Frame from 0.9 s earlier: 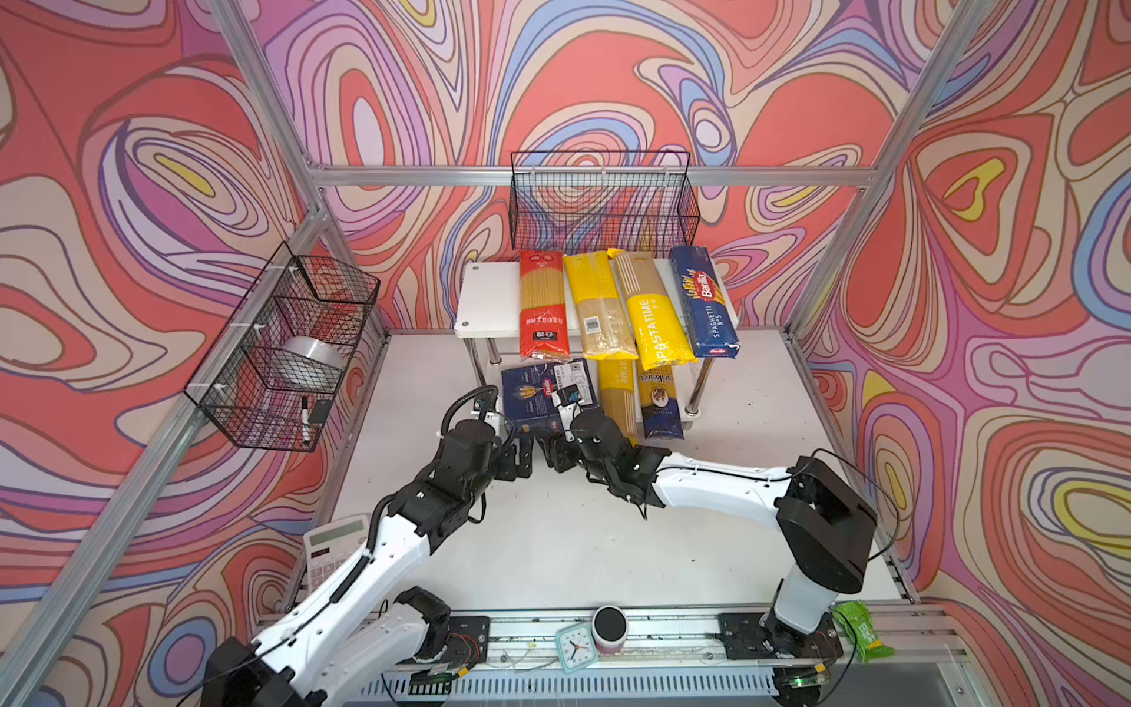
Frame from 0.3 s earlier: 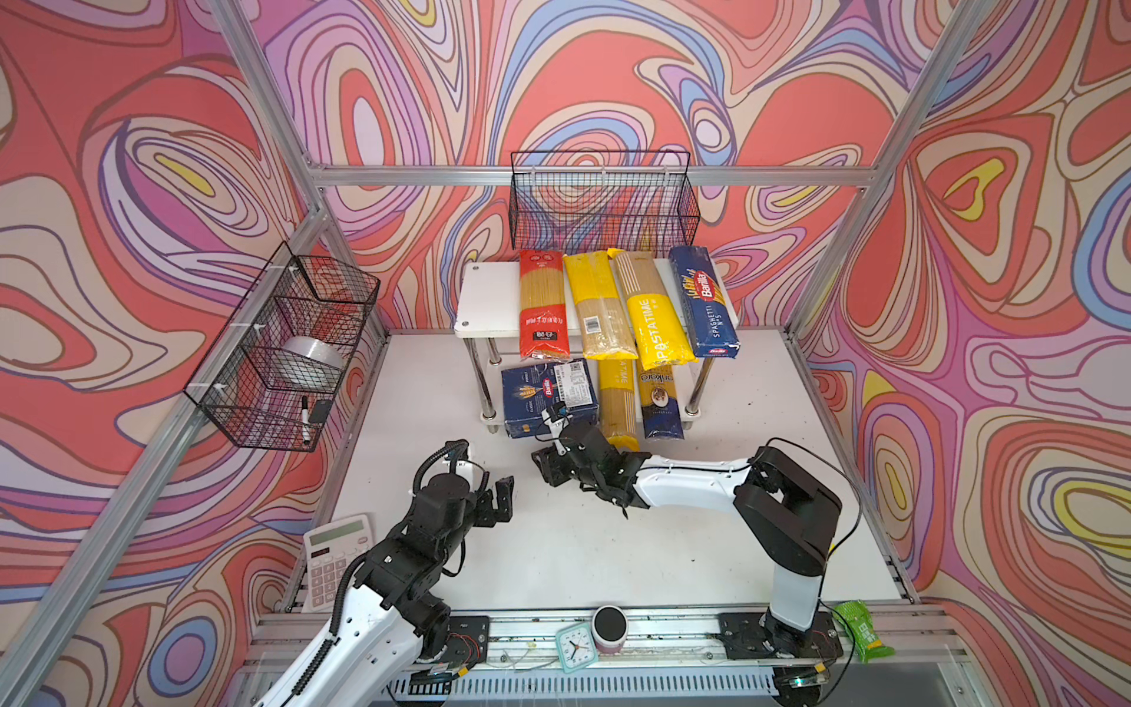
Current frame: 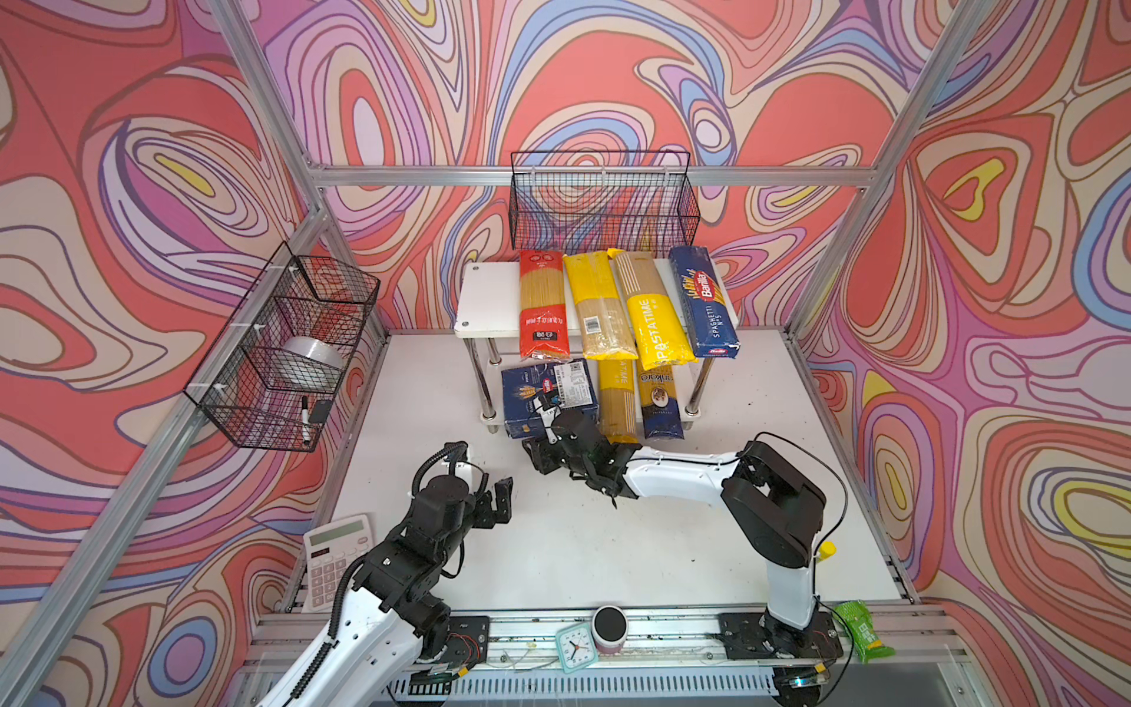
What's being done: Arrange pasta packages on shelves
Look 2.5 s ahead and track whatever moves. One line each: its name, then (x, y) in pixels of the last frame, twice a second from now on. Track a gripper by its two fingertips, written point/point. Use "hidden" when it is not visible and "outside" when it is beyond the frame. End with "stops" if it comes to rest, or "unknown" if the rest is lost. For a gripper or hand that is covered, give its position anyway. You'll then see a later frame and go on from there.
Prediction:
robot's left gripper: (464, 479)/(511, 480) (463, 478)/(510, 480) (450, 468)/(499, 469) (409, 457)/(457, 445) (416, 458)/(460, 448) (431, 435)/(473, 431)
robot's right gripper: (523, 443)/(542, 434) (522, 427)/(540, 420) (536, 437)/(554, 430) (644, 429)/(671, 425) (727, 432)/(763, 438) (718, 428)/(758, 432)

